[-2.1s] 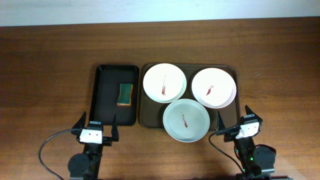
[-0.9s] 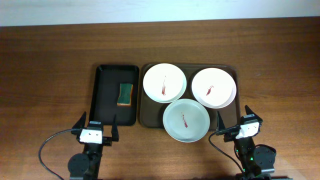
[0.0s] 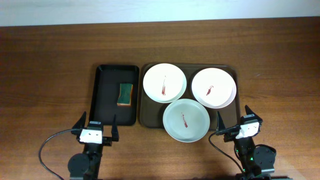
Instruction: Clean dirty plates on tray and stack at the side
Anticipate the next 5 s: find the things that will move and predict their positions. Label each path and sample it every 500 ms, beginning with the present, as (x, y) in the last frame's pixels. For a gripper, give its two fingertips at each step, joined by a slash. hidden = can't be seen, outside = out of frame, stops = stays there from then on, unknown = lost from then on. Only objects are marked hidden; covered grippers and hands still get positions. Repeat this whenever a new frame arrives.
robot's left gripper: (87, 112)/(115, 115) (87, 113)/(114, 115) (86, 114)/(113, 116) (87, 103)/(114, 105) (90, 92)/(116, 93) (93, 93)/(119, 94) (108, 91)/(128, 93) (120, 94)/(132, 96) (126, 96)/(126, 96) stops
robot's right gripper: (219, 112)/(245, 106) (219, 112)/(245, 106) (219, 112)/(245, 106) (219, 116)/(244, 113) (222, 114)/(248, 113) (216, 107)/(241, 106) (212, 109)/(232, 109) (211, 111)/(230, 112) (212, 112)/(227, 113) (208, 120)/(216, 121) (206, 118)/(209, 118)

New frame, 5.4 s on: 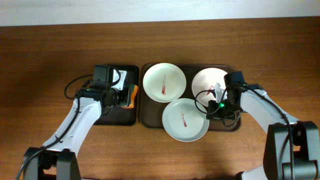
green and orange sponge: (130, 96) (132, 83) (126, 67) (126, 70) (128, 94) (130, 102) (140, 99) (167, 96) (190, 114) (185, 115) (166, 111)
robot's left gripper: (128, 96)/(128, 96) (129, 82)/(129, 82) (123, 66)/(123, 66) (121, 71)/(121, 71) (124, 96)/(124, 96) (134, 102)/(134, 102) (133, 95)/(133, 95) (165, 95)/(165, 95) (192, 112)/(192, 112) (184, 117)/(184, 117) (175, 101)/(175, 101)

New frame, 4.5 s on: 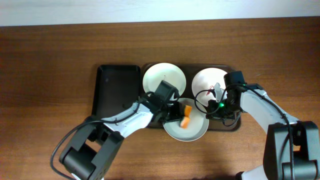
green and orange sponge: (185, 116) (165, 111) (146, 106) (131, 102) (131, 102) (131, 97) stops
pale blue plate: (186, 120) (184, 120) (183, 121) (182, 121) (182, 121) (182, 121) (182, 121) (182, 121) (182, 122) (182, 122) (193, 113)
robot's left gripper: (183, 117)/(183, 117) (172, 101)/(172, 101) (134, 93)/(134, 93) (129, 101)/(132, 101) (124, 97)/(138, 99) (125, 90)/(135, 92) (120, 93)/(137, 96) (127, 100)/(137, 101) (123, 102)/(136, 104) (120, 91)/(140, 94) (124, 92)/(140, 94)
robot's right gripper: (207, 117)/(207, 117) (205, 117)/(209, 118) (205, 119)/(210, 119) (201, 121)/(205, 121) (201, 121)/(205, 122) (201, 121)/(205, 122) (201, 121)/(205, 122) (201, 121)/(205, 122) (203, 121)/(203, 121) (203, 121)/(203, 121) (214, 110)/(215, 110)

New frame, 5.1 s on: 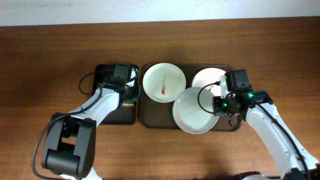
small black tray: (114, 94) (110, 89) (110, 89) (110, 90) (114, 91) stops
pale blue plate: (196, 111) (202, 100) (205, 95) (207, 93) (204, 93) (203, 91) (201, 85) (230, 77) (262, 85) (270, 90) (270, 90)
robot's left gripper: (127, 90)/(138, 92) (123, 94)/(138, 97) (121, 101)/(132, 103) (128, 107)/(133, 107) (136, 104)/(141, 105) (140, 103)/(149, 104) (140, 101)/(149, 102) (138, 101)/(147, 101) stops
robot's right gripper: (218, 106)/(219, 106) (220, 99)/(220, 99) (226, 88)/(226, 88) (226, 88)/(226, 88) (224, 89)/(224, 89) (221, 86)/(221, 86) (222, 83)/(222, 83) (251, 84)/(251, 84) (279, 102)/(279, 102) (283, 95)/(284, 98) (247, 94)/(247, 94)

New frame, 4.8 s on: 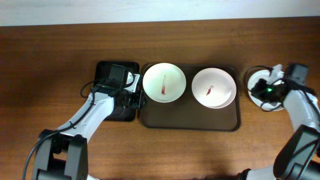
robot's left gripper: (137, 101)/(147, 102) (137, 101)/(147, 102) (137, 101)/(147, 102) (137, 101)/(147, 102) (137, 101)/(147, 102) (137, 101)/(147, 102) (137, 101)/(147, 102) (136, 101)/(147, 102) (132, 99)/(143, 100) (126, 94)/(140, 96) (125, 95)/(139, 97)
robot's right gripper: (253, 90)/(253, 91) (248, 95)/(248, 95) (246, 99)/(246, 99) (244, 99)/(244, 99) (238, 97)/(238, 97) (241, 96)/(242, 96) (241, 96)/(242, 96) (238, 96)/(238, 96) (236, 84)/(241, 86) (185, 88)/(193, 87) (175, 97)/(181, 98)

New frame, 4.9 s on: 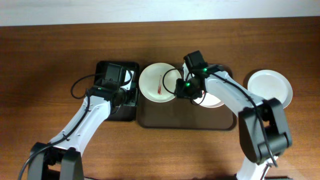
green and orange sponge: (129, 97) (129, 97) (129, 97) (129, 97) (129, 97) (129, 96) (129, 96) (129, 96) (129, 96) (129, 96) (128, 82)
cream plate: (161, 82) (159, 85) (159, 79) (159, 80) (162, 84) (162, 95) (163, 102) stops
robot's left gripper: (125, 95)/(139, 97) (125, 96)/(139, 97) (125, 96)/(139, 98) (125, 96)/(139, 98) (125, 96)/(139, 98) (123, 95)/(138, 97) (125, 92)/(137, 93) (120, 87)/(133, 88) (123, 93)/(135, 94) (129, 96)/(134, 96) (128, 87)/(128, 87)
robot's right gripper: (175, 95)/(182, 96) (178, 100)/(180, 100) (175, 96)/(179, 97) (173, 85)/(180, 86) (178, 94)/(181, 95) (184, 105)/(184, 105) stops

